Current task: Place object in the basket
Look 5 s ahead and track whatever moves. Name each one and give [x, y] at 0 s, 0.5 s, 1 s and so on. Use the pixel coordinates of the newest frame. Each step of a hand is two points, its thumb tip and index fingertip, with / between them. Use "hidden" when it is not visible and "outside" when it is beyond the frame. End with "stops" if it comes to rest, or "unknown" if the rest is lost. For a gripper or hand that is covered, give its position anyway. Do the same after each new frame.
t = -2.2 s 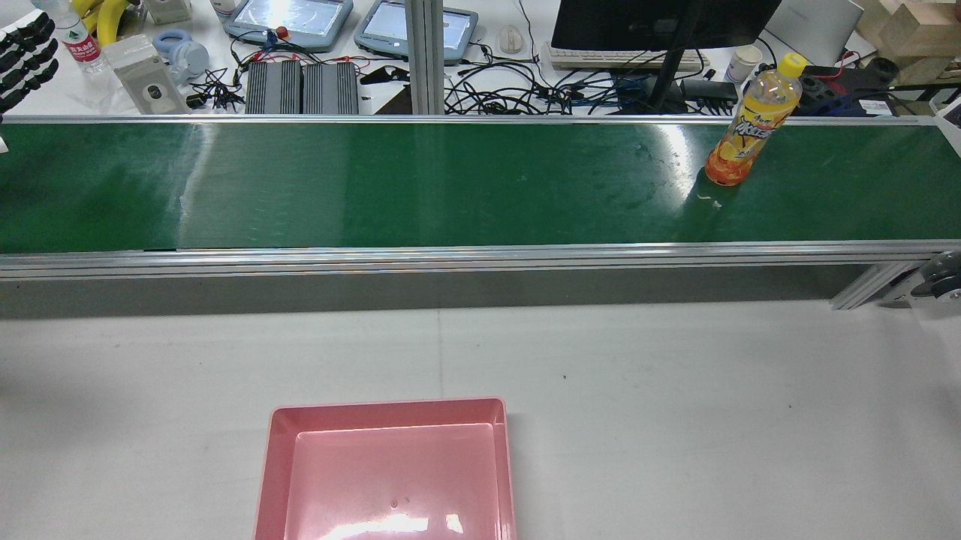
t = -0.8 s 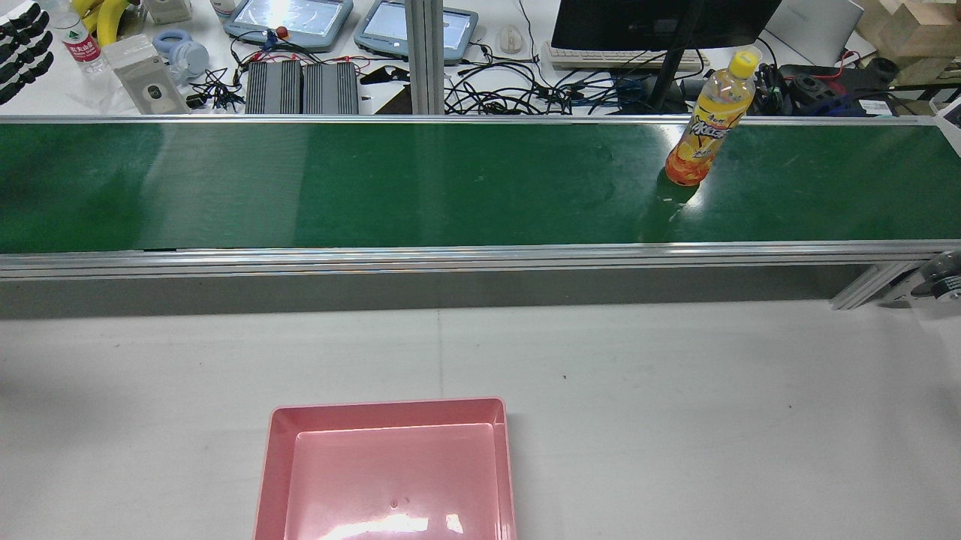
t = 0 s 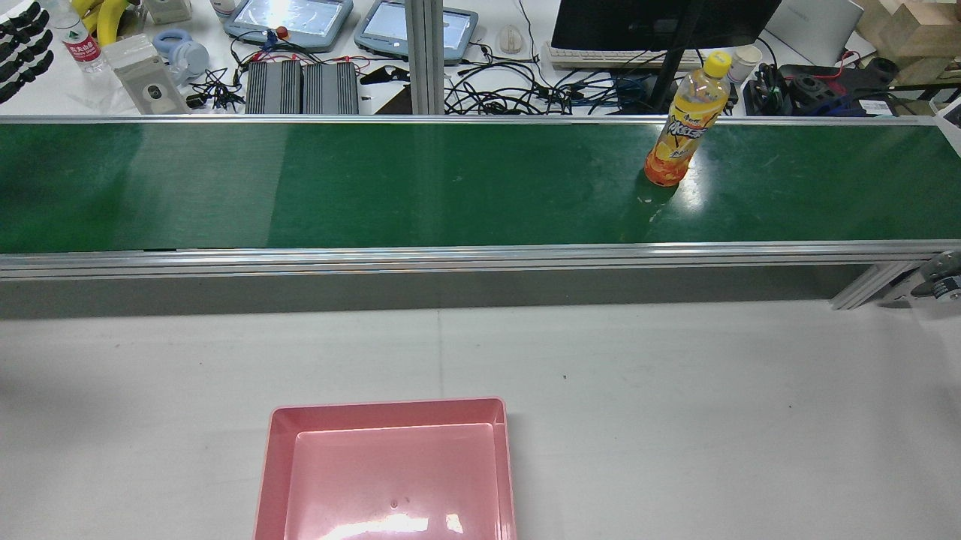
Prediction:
orange drink bottle with yellow cap: [688, 121] [673, 121] [658, 121] [642, 121] [626, 121] [611, 121] [595, 121] [579, 121] [563, 121] [547, 121] [530, 121]
left robot hand: [0, 141]/[36, 2] [0, 142]/[38, 2] [0, 143]/[39, 2] [1, 143]/[40, 2] [2, 144]/[41, 3] [2, 145]/[41, 4] [5, 149]/[45, 9] [8, 153]/[51, 15] stops

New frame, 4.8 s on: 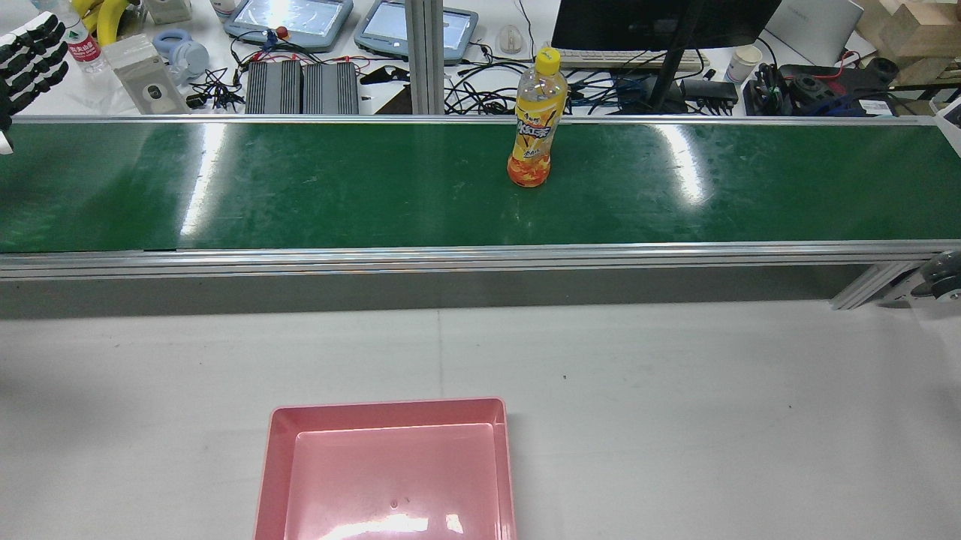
orange drink bottle with yellow cap: [536, 121] [519, 121] [503, 121] [486, 120] [470, 120] [453, 120] [436, 120] [418, 120] [400, 120] [384, 120] [368, 120]
left robot hand: [10, 152]/[51, 13] [12, 150]/[53, 13] [13, 149]/[55, 13] [15, 147]/[57, 12] [33, 147]/[73, 16] [83, 139]/[124, 12] [150, 147]/[190, 24] [179, 135]/[205, 13] [207, 133]/[223, 12] [230, 143]/[242, 22] [252, 146]/[264, 28]

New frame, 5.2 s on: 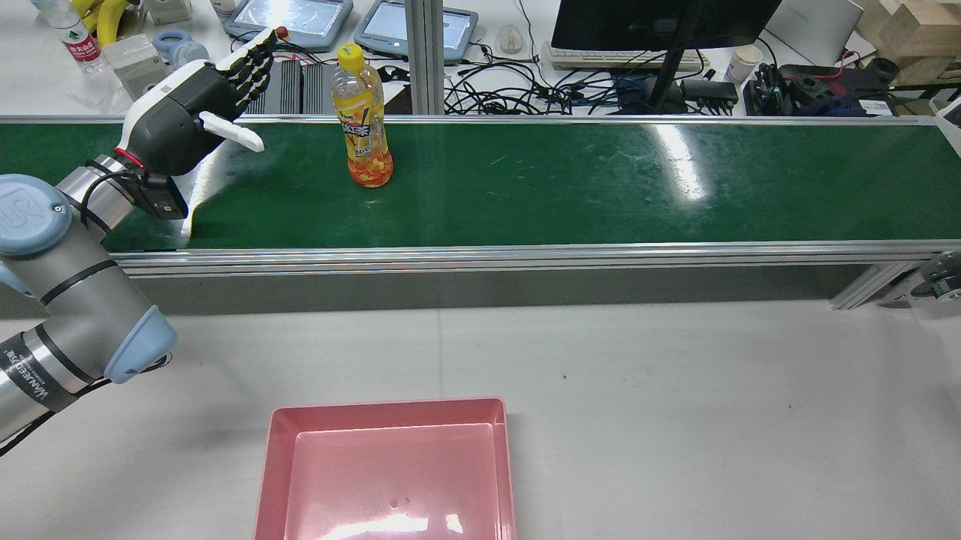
orange drink bottle with yellow cap: [362, 120] [347, 119] [331, 119] [316, 118] [304, 104] [299, 98] [293, 141] [300, 235] [326, 333] [343, 384] [346, 463]
left robot hand: [261, 147]/[273, 30] [286, 146]/[300, 44] [312, 146]/[327, 58] [337, 145]/[353, 71] [331, 109]/[337, 75] [320, 92]/[335, 81] [311, 140]/[330, 129] [318, 242]/[344, 218] [346, 348]/[381, 296] [353, 425]/[404, 342] [339, 465]/[415, 315]

